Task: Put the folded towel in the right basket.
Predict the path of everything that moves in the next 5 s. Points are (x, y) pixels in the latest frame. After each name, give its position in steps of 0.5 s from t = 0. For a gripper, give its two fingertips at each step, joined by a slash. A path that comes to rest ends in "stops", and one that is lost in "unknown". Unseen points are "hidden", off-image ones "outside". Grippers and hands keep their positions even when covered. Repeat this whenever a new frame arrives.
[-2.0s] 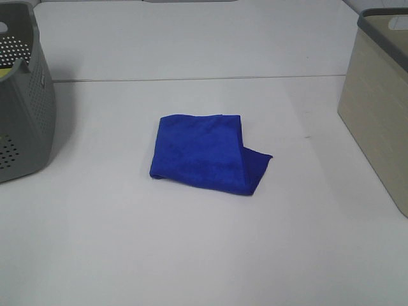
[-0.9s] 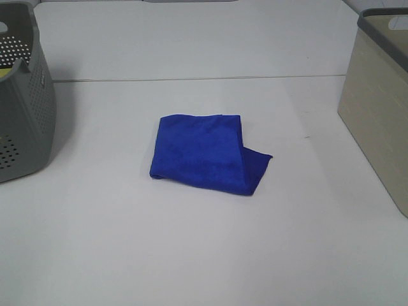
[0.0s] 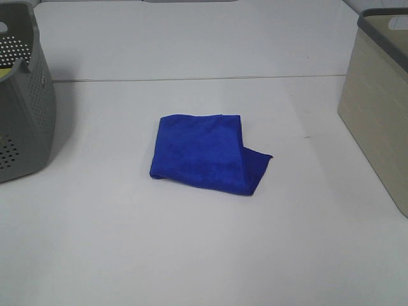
folded blue towel: (205, 154) (205, 154) (205, 154) (205, 154) (205, 154) (205, 154) (205, 154) (205, 154) (205, 154) (177, 159) (231, 100)
black robot gripper: outside outside outside outside outside outside (231, 103)/(275, 124) (231, 123)/(271, 138) (212, 125)/(247, 142) (188, 146)/(195, 146) (204, 89)/(208, 88)

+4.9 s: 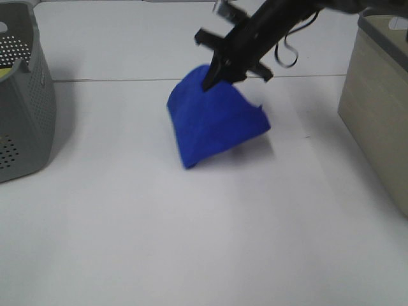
folded blue towel: (214, 116) (330, 3) hidden hidden hidden hidden hidden hidden hidden hidden hidden

